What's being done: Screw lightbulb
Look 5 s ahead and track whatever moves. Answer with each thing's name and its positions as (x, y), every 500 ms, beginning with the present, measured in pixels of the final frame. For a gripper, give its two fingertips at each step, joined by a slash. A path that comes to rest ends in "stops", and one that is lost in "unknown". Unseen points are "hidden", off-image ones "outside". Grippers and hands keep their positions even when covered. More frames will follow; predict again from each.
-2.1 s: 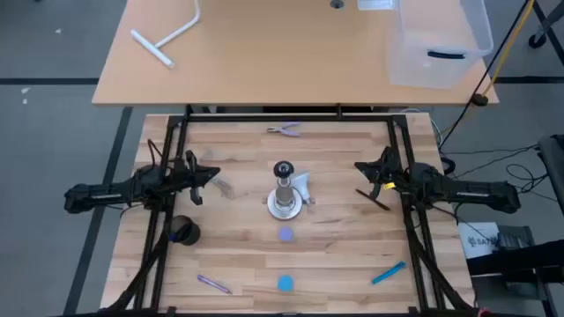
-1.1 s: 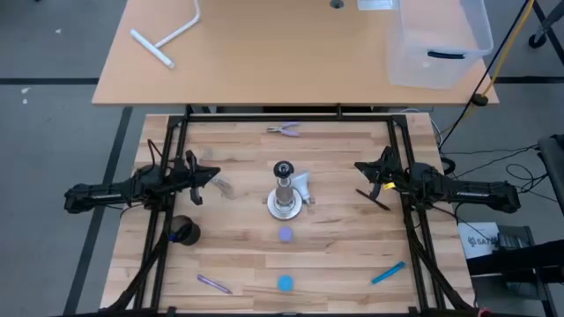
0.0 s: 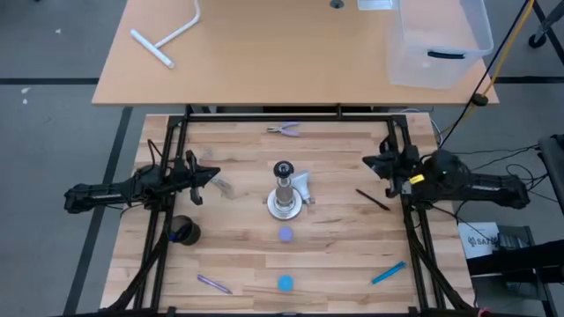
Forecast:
white light bulb: (300, 185) (300, 185) (300, 185) (300, 185) hidden hidden hidden hidden (301, 158) (301, 127) (312, 118)
robot's left gripper: (221, 170)/(221, 170) (221, 170)/(221, 170) (221, 169)/(221, 169) (219, 166)/(219, 166) (217, 163)/(217, 163) (218, 164)/(218, 164) (218, 164)/(218, 164) (218, 164)/(218, 164) (218, 164)/(218, 164) (217, 161)/(217, 161) (216, 159)/(216, 159)
robot's right gripper: (360, 159)/(360, 159) (348, 155)/(348, 155) (321, 169)/(321, 169) (314, 177)/(314, 177) (308, 190)/(312, 183) (303, 193)/(310, 184) (292, 189)/(300, 180) (297, 180)/(302, 175) (297, 174)/(302, 168) (304, 137)/(309, 130) (309, 127)/(313, 119)

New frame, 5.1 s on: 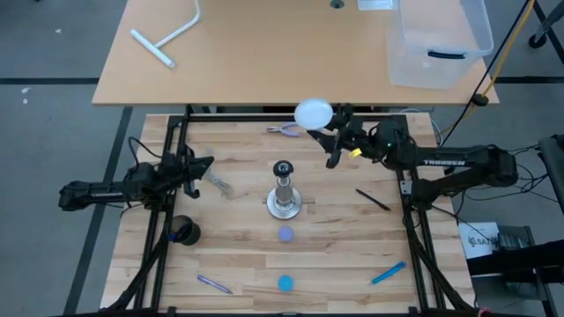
white light bulb: (314, 116) (301, 132) (289, 146) (286, 152) (284, 153) (279, 155) (278, 155) (278, 153) (280, 150) stops
robot's left gripper: (216, 159)/(216, 159) (229, 159)/(229, 159) (243, 160)/(243, 161) stops
robot's right gripper: (307, 130)/(310, 121) (295, 144)/(296, 133) (284, 161)/(283, 149) (280, 164)/(279, 152) (279, 163)/(279, 152) stops

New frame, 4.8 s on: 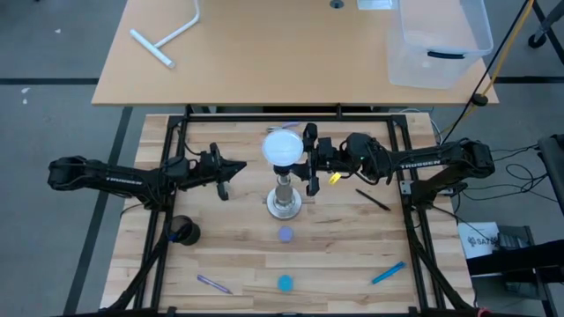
robot's left gripper: (246, 163)/(246, 163) (244, 159)/(244, 159) (242, 131)/(244, 140) (268, 128)/(268, 129) (274, 135)/(274, 135) (279, 145)/(279, 145) (282, 143)/(282, 143) (279, 141)/(279, 141) (280, 146)/(280, 146) (285, 149)/(285, 149) (285, 148)/(285, 148)
robot's right gripper: (275, 165)/(276, 154) (275, 165)/(276, 154) (275, 167)/(276, 156) (275, 167)/(276, 156) (275, 167)/(276, 156) (275, 167)/(276, 156) (275, 168)/(275, 157) (275, 169)/(275, 158) (275, 175)/(275, 161) (277, 175)/(277, 160) (285, 174)/(285, 158)

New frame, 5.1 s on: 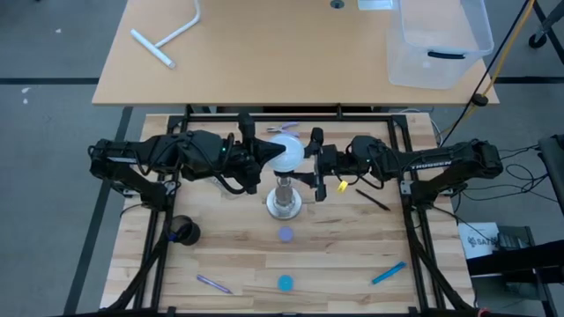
robot's right gripper: (285, 174)/(285, 159) (286, 175)/(286, 159) (292, 175)/(291, 159) (291, 178)/(291, 162) (290, 171)/(292, 155) (291, 170)/(291, 155) (288, 173)/(289, 158) (288, 178)/(289, 162) (289, 181)/(289, 165) (290, 187)/(289, 170) (299, 182)/(300, 166)

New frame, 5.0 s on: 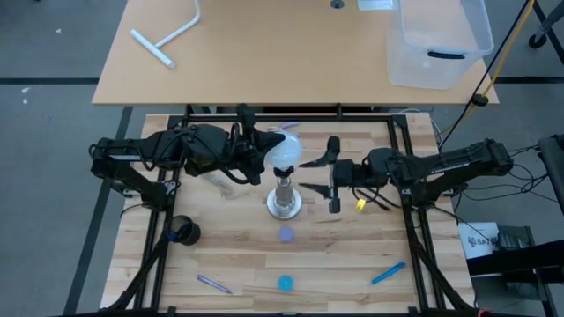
robot's right gripper: (299, 182)/(300, 166) (295, 161)/(295, 161) (292, 153)/(292, 153) (292, 154)/(292, 154) (291, 157)/(291, 157) (291, 161)/(291, 161) (291, 168)/(291, 168) (291, 152)/(291, 152) (289, 155)/(289, 155) (289, 159)/(289, 159) (291, 154)/(291, 154)

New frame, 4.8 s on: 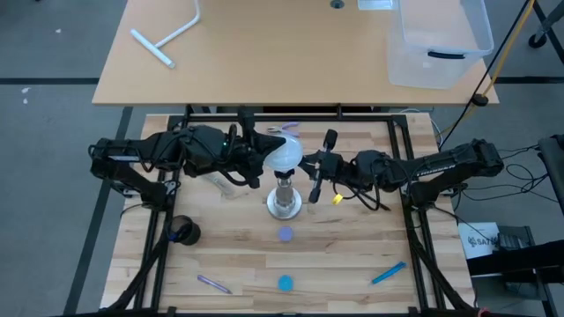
robot's left gripper: (285, 144)/(285, 144) (285, 145)/(285, 145) (287, 143)/(287, 143) (285, 136)/(285, 136) (283, 136)/(283, 136) (282, 137)/(282, 137) (282, 140)/(282, 140) (281, 135)/(281, 135) (265, 132)/(265, 132) (253, 158)/(253, 158) (242, 170)/(242, 170)
robot's right gripper: (289, 158)/(289, 158) (292, 152)/(292, 152) (292, 152)/(292, 152) (292, 152)/(292, 152) (292, 152)/(292, 152) (292, 152)/(292, 152) (292, 152)/(292, 152) (292, 152)/(292, 152) (293, 152)/(293, 152) (300, 147)/(300, 147) (303, 146)/(303, 146)

